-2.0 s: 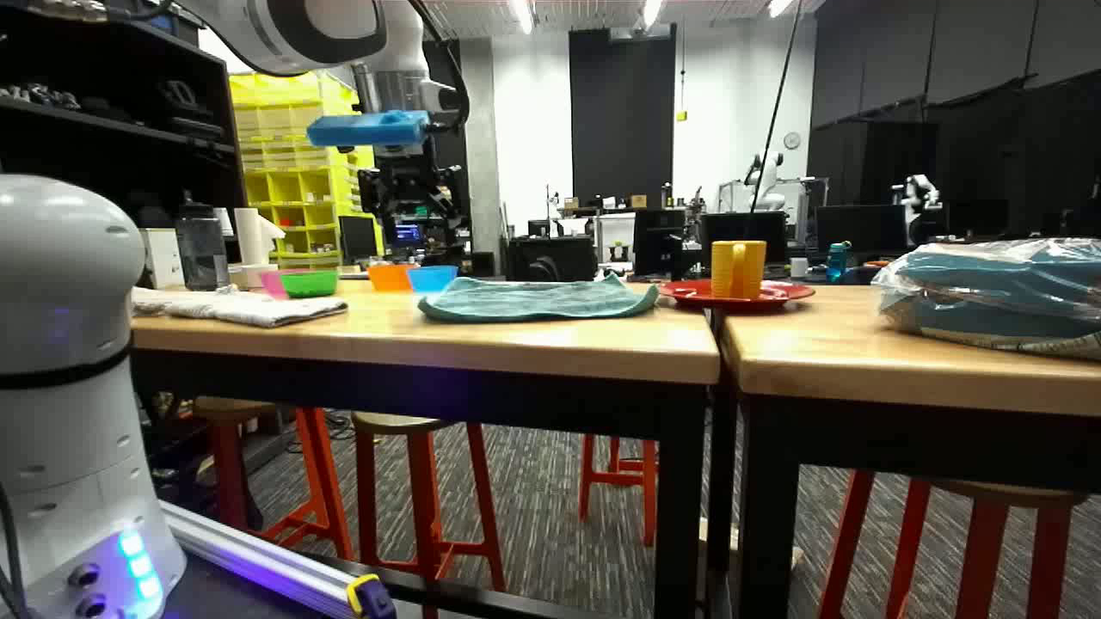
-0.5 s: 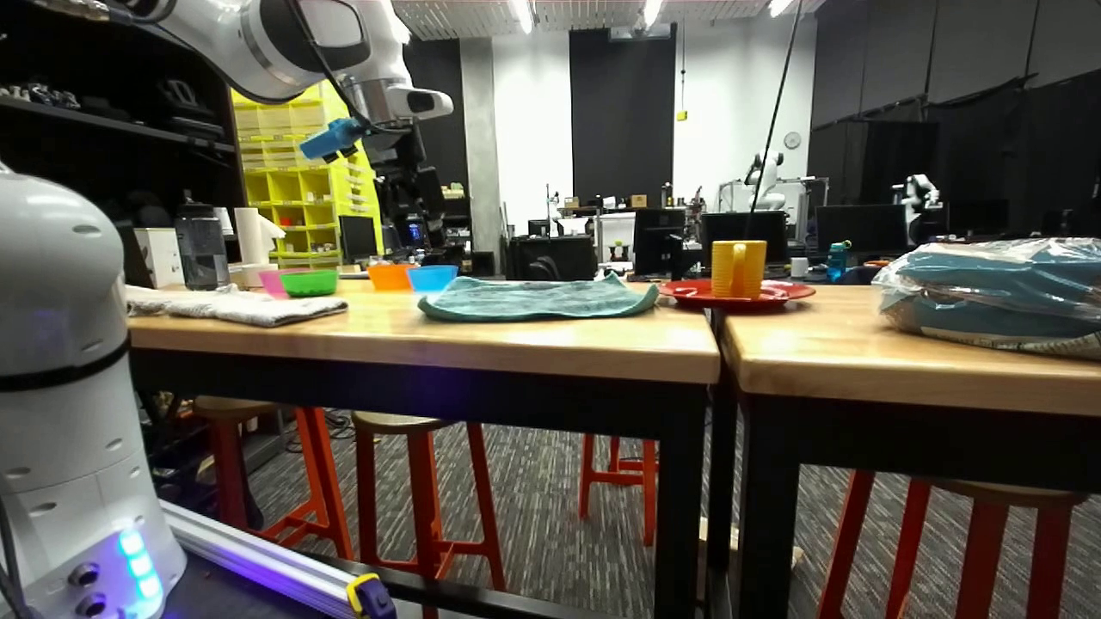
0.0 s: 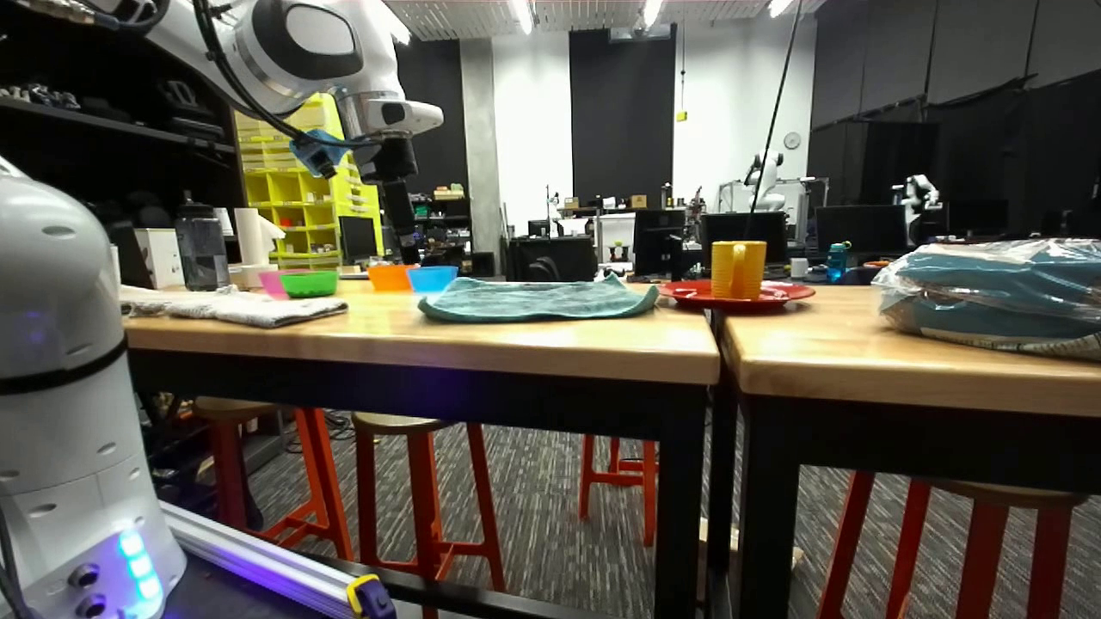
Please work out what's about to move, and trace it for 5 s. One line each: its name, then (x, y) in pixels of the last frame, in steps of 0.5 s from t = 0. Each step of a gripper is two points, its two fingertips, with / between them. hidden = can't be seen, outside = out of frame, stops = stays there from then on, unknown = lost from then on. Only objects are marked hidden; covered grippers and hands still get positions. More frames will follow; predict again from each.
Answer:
teal towel: (537, 299) (537, 299) (537, 299) (537, 299) (537, 299) (530, 300) (524, 300) (516, 300) (507, 298) (504, 290) (501, 282)
gripper: (415, 266)/(412, 265) (412, 277)/(425, 271) (419, 295)/(441, 283) (418, 310)/(442, 297) (417, 317)/(440, 305) (421, 317)/(428, 313) (415, 313)/(416, 313) (392, 301)/(393, 301) (395, 275)/(395, 275) (422, 245)/(422, 245) (454, 225)/(454, 225)

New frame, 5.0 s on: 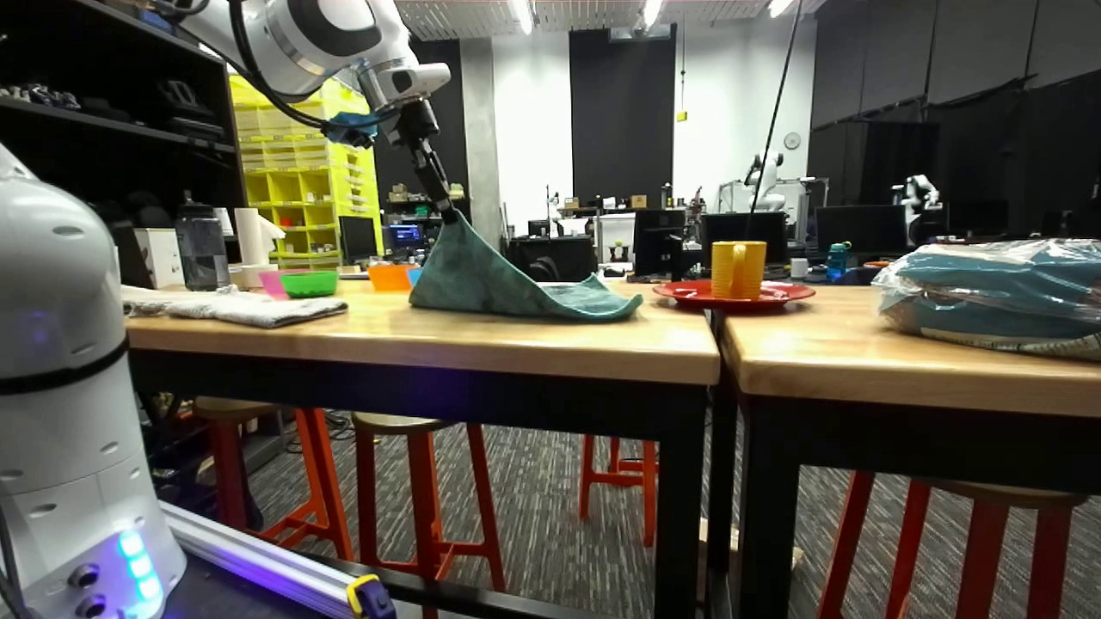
teal towel: (501, 282) (514, 279) (526, 276) (539, 273) (549, 273) (555, 275) (556, 284) (557, 293) stops
gripper: (454, 225)/(454, 225) (485, 217)/(485, 217) (512, 215)/(512, 215) (535, 209)/(535, 209) (550, 208)/(549, 208) (559, 209)/(558, 208) (567, 210)/(559, 208) (569, 202)/(555, 200) (551, 206)/(532, 207) (518, 209)/(491, 213) (494, 211)/(460, 215)

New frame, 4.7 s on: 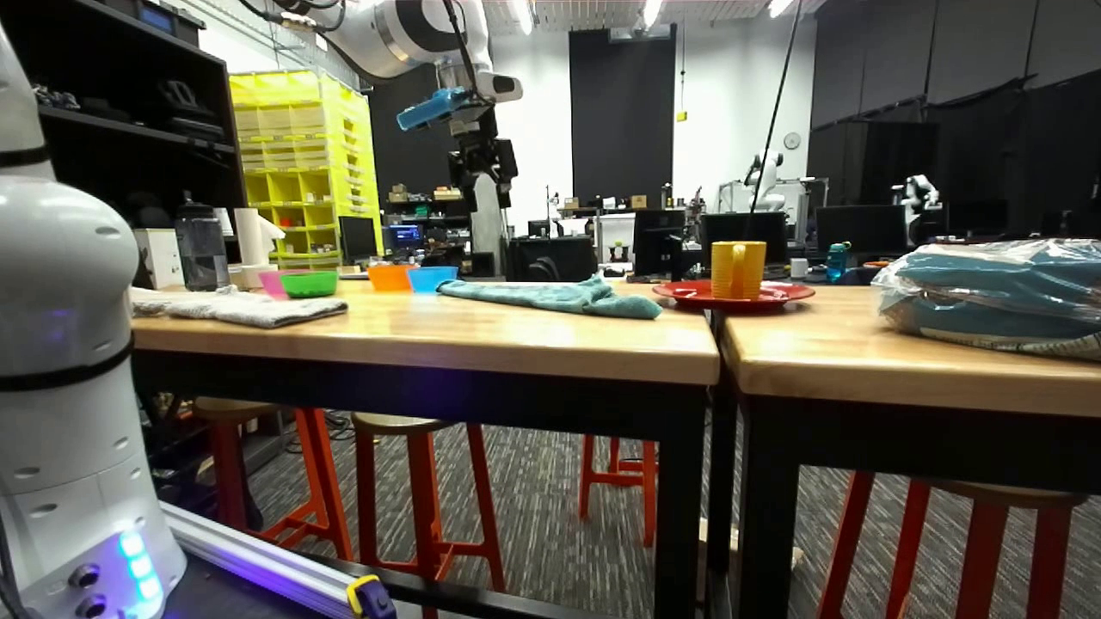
gripper: (505, 210)/(474, 214) (487, 213)/(451, 216) (479, 216)/(444, 218) (479, 216)/(444, 218) (498, 222)/(464, 224) (551, 231)/(516, 234) (597, 252)/(561, 255) (619, 260)/(582, 263) (618, 260)/(582, 263) (621, 266)/(585, 268) (657, 268)/(609, 274)

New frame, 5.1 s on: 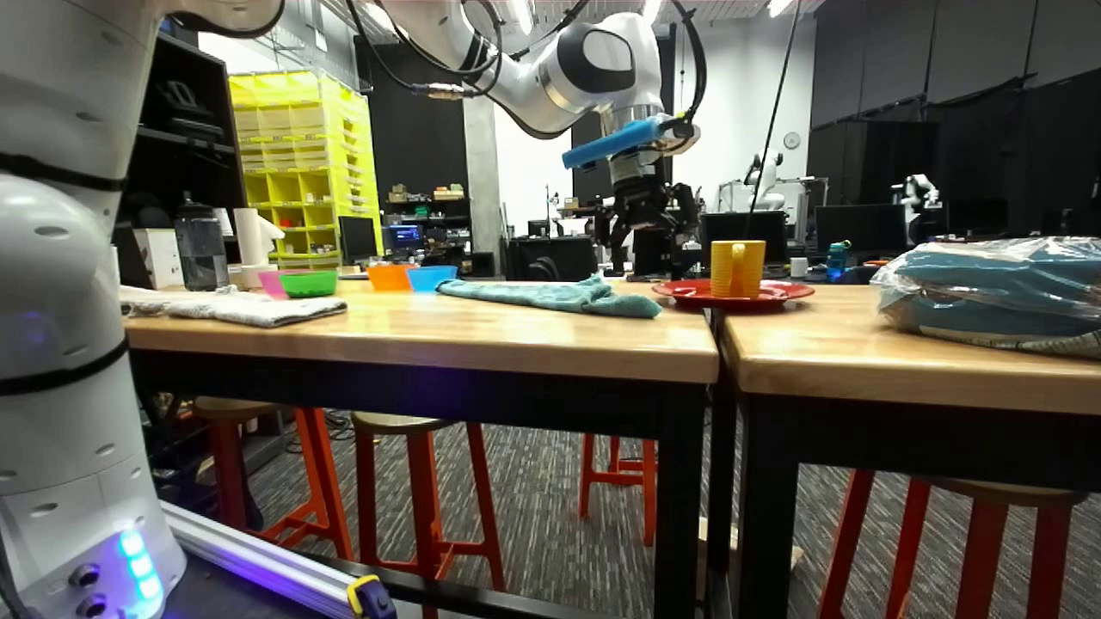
gripper: (674, 265)/(620, 274) (699, 268)/(636, 276) (667, 268)/(614, 270) (643, 277)/(610, 275) (641, 289)/(629, 278) (670, 293)/(674, 275) (688, 287)/(696, 271) (648, 277)/(650, 269) (624, 296)/(627, 288) (634, 301)/(638, 290) (631, 309)/(636, 300)

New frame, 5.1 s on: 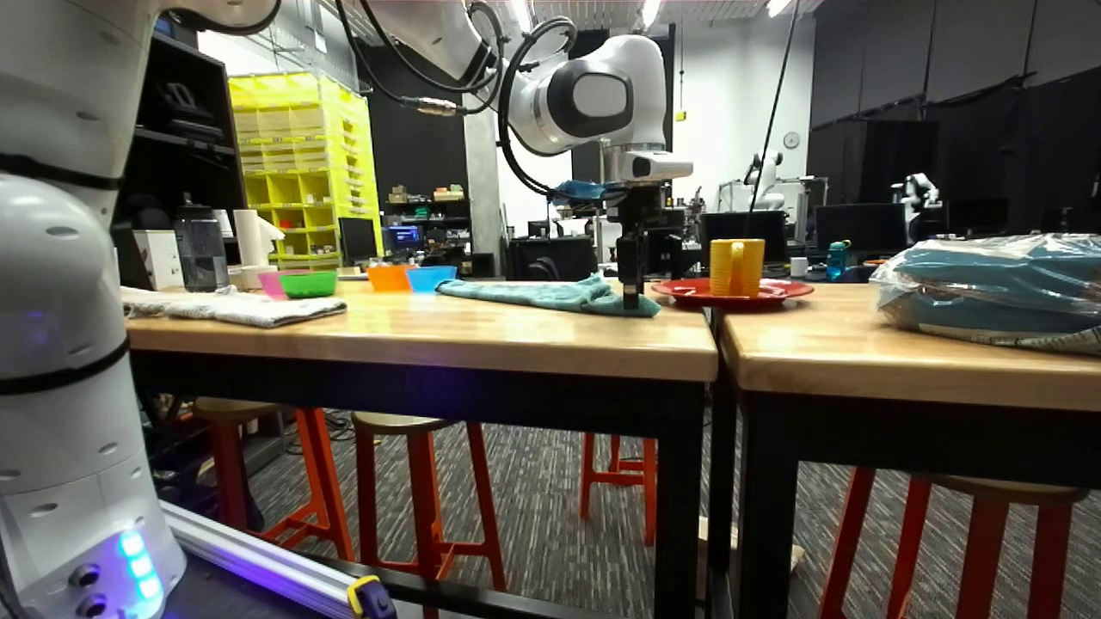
teal towel: (557, 297) (558, 297) (563, 296) (568, 293) (574, 291) (579, 289) (567, 289) (555, 289) (547, 288) (538, 288) (530, 287)
gripper: (631, 309)/(636, 301) (632, 310)/(633, 309) (650, 305)/(650, 305) (683, 284)/(683, 284) (668, 266)/(668, 266) (620, 251)/(619, 251) (571, 247)/(571, 247) (535, 250)/(535, 250) (506, 252)/(506, 252) (488, 249)/(488, 249) (473, 251)/(473, 250)

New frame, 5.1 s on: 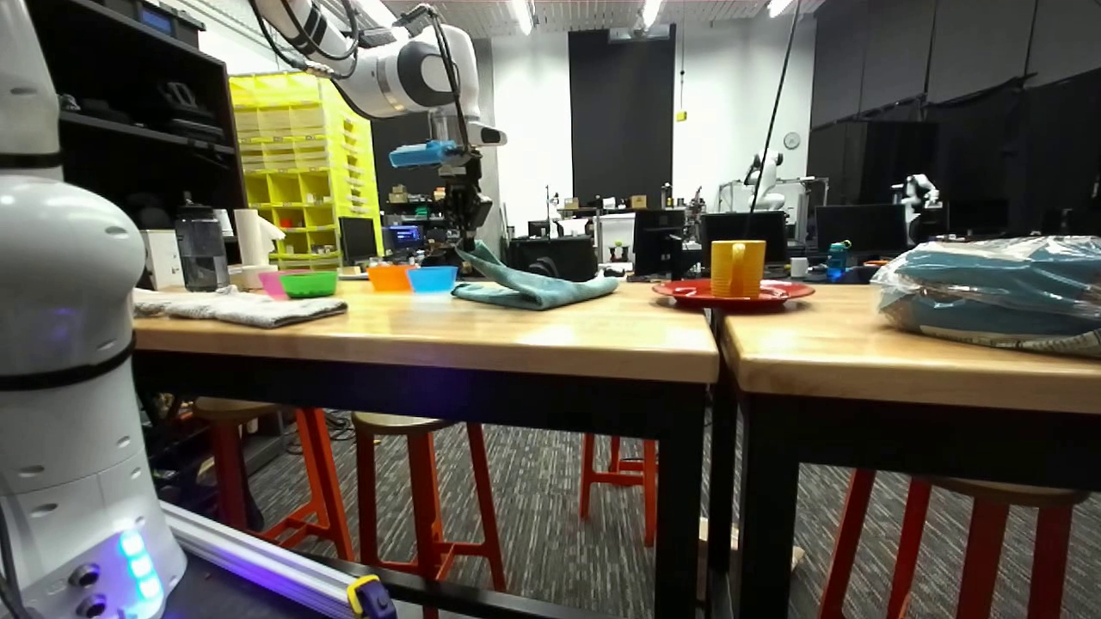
teal towel: (528, 287) (524, 287) (513, 289) (505, 289) stops
gripper: (468, 252)/(468, 252) (454, 259)/(454, 259) (438, 268)/(437, 268) (430, 274)/(427, 273) (439, 272)/(418, 271) (456, 252)/(422, 251) (484, 244)/(450, 243) (512, 245)/(473, 248) (525, 246)/(484, 253) stops

